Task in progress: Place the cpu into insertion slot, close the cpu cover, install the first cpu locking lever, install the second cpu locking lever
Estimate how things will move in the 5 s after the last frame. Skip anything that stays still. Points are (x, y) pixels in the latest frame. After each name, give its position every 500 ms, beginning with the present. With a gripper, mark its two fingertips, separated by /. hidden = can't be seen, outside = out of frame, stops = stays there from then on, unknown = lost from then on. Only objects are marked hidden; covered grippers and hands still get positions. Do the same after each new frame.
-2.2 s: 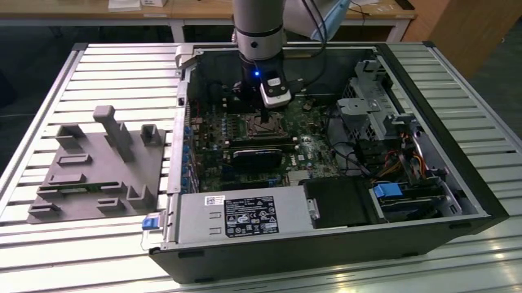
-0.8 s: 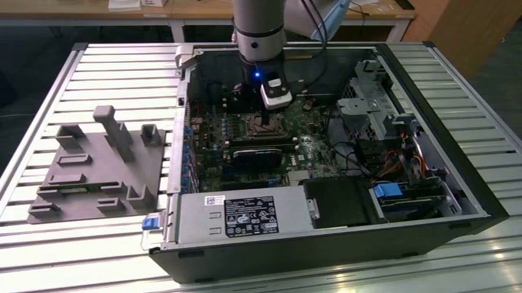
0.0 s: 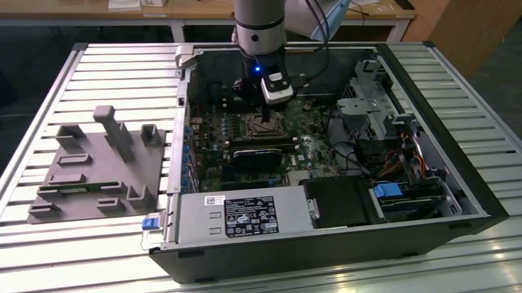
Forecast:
gripper: (268, 119)/(268, 119) (268, 117)/(268, 117) (269, 117)/(268, 117) (269, 117)/(268, 117) (269, 117)/(268, 117) (269, 120)/(269, 120) (270, 124)/(270, 124) (270, 127)/(270, 127) (270, 128)/(270, 128) (265, 129)/(264, 129) (263, 129)/(262, 129)

